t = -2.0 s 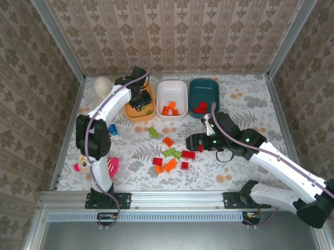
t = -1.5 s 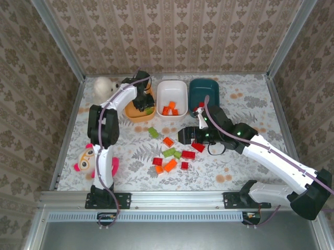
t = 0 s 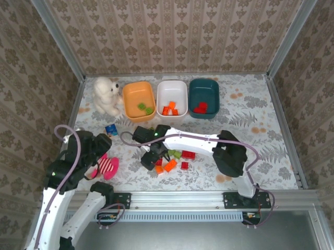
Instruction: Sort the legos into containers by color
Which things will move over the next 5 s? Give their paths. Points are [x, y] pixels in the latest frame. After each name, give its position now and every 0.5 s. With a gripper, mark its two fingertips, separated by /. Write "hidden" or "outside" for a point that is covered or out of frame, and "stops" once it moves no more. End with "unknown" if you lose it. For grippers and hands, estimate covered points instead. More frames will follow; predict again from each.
small red lego: [157, 161] hidden hidden hidden hidden hidden [210, 110] hidden hidden hidden [209, 110]
robot's left gripper: [96, 148]/[106, 139] [91, 153]/[102, 143] [93, 152]/[103, 142] [104, 149]/[114, 140] [135, 138]/[145, 133] [139, 134]/[150, 129] [141, 134]/[152, 131] [150, 135]/[161, 133] [167, 151]/[175, 147] [174, 155]/[180, 149] [176, 157]/[180, 153]
robot's right gripper: [150, 165]/[161, 152] [154, 166]/[162, 155] [156, 165]/[160, 159] [162, 137]/[166, 134] [198, 102]/[204, 102] [206, 108]/[212, 109] [205, 108]/[215, 109] [195, 92]/[206, 93] [200, 135]/[211, 134] [199, 151]/[209, 149] [198, 151]/[208, 149]

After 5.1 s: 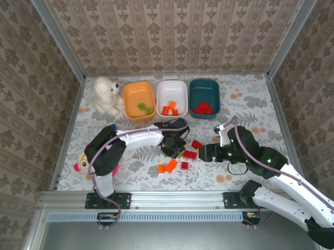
small green lego: [179, 154] [168, 134] [134, 107] [134, 108] [134, 109] [134, 110] [134, 110] hidden hidden hidden hidden
long red lego: [198, 146] [198, 146] [198, 146] [198, 146] [198, 146] [198, 146] [198, 146] [197, 147] [198, 141] [200, 102] [200, 96]
robot's left gripper: [178, 155]/[180, 153] [170, 133]/[172, 131] [133, 104]/[136, 102] [133, 109]/[135, 108] [131, 111]/[138, 108] [131, 95]/[143, 90] [137, 119]/[150, 114] [138, 122]/[150, 116] [141, 122]/[153, 117] [151, 123]/[163, 119] [151, 128]/[163, 125]
robot's right gripper: [198, 151]/[208, 150] [195, 146]/[206, 144] [180, 137]/[191, 136] [177, 134]/[188, 133] [182, 140]/[195, 139] [191, 143]/[207, 142] [194, 146]/[206, 142] [193, 147]/[202, 144] [196, 143]/[200, 142] [199, 98]/[203, 98] [199, 94]/[202, 95]

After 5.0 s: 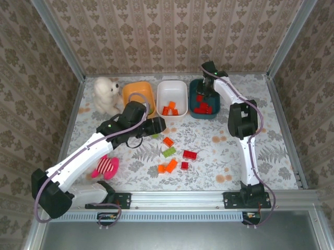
long orange lego: [171, 166] [171, 166] [171, 166] [171, 166] [171, 166] [171, 166] [171, 166] [171, 166] [171, 166] hidden [168, 98]
robot's left gripper: [151, 128]/[163, 125] [148, 130]/[160, 127] [145, 135]/[158, 132] [151, 157]/[165, 160] [154, 168]/[166, 169] [168, 156]/[180, 162] [168, 161]/[176, 167] [167, 165]/[174, 170] [168, 158]/[172, 162] [164, 104]/[169, 105] [164, 96]/[168, 96]
robot's right gripper: [199, 94]/[202, 95] [195, 94]/[203, 96] [195, 72]/[204, 74] [192, 128]/[201, 128] [200, 141]/[209, 141] [202, 141]/[212, 141] [208, 138]/[217, 139] [206, 138]/[216, 138] [207, 134]/[217, 135] [199, 122]/[210, 124] [194, 120]/[204, 121]

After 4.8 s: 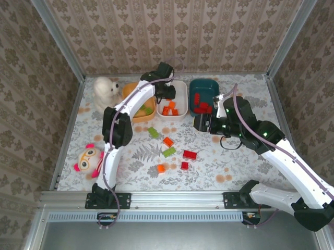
small red lego: [185, 166] [185, 166] [185, 166] [185, 166] [185, 166] [185, 166] [185, 166] [183, 157] [194, 127] [205, 97] [203, 99]
robot's left gripper: [167, 96]/[171, 96] [163, 97]/[168, 97] [162, 100]/[171, 100] [158, 88]/[169, 85] [137, 112]/[148, 107] [127, 138]/[139, 134] [126, 143]/[137, 139] [129, 142]/[140, 139] [143, 133]/[155, 131] [142, 129]/[154, 126] [143, 129]/[156, 127]
robot's right gripper: [194, 121]/[205, 122] [194, 118]/[204, 120] [193, 116]/[203, 118] [191, 121]/[202, 122] [182, 138]/[193, 137] [182, 162]/[195, 162] [181, 166]/[191, 167] [181, 157]/[187, 158] [199, 99]/[204, 101] [203, 96]/[208, 97] [199, 98]/[208, 100]

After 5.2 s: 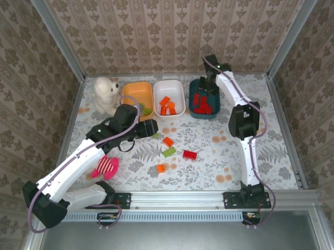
long green lego: [169, 152] [169, 152] hidden hidden hidden [168, 125] hidden [138, 102] stops
robot's left gripper: [143, 129]/[155, 126] [152, 137]/[164, 137] [162, 147]/[170, 155] [163, 150]/[170, 158] [165, 151]/[168, 155] [156, 116]/[161, 118] [134, 97]/[138, 97] [132, 103]/[138, 103] [130, 99]/[141, 97] [123, 124]/[135, 118] [118, 146]/[128, 140]
robot's right gripper: [200, 90]/[209, 93] [188, 104]/[199, 103] [202, 141]/[211, 140] [201, 140]/[210, 140] [201, 139]/[211, 139] [201, 130]/[212, 131] [193, 126]/[204, 127] [193, 125]/[204, 127] [184, 132]/[197, 132] [163, 143]/[174, 139] [165, 144]/[172, 141]

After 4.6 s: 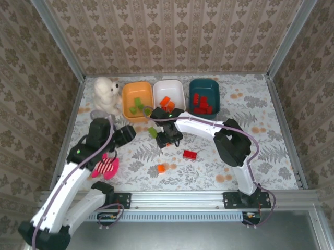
medium orange lego: [168, 140] [168, 140] hidden hidden [178, 103] stops
robot's left gripper: [122, 136]/[133, 130] [119, 148]/[129, 141] [129, 146]/[139, 140] [135, 141]/[145, 136] [134, 141]/[144, 136] [133, 142]/[144, 137] [132, 148]/[143, 144] [138, 142]/[152, 138] [147, 138]/[158, 132] [149, 138]/[157, 133] [151, 136]/[155, 134]
robot's right gripper: [163, 145]/[174, 140] [165, 143]/[171, 140] [168, 113]/[174, 111] [175, 101]/[180, 101] [173, 102]/[181, 102] [170, 98]/[179, 98] [182, 122]/[193, 120] [193, 143]/[203, 141] [195, 146]/[207, 142] stops

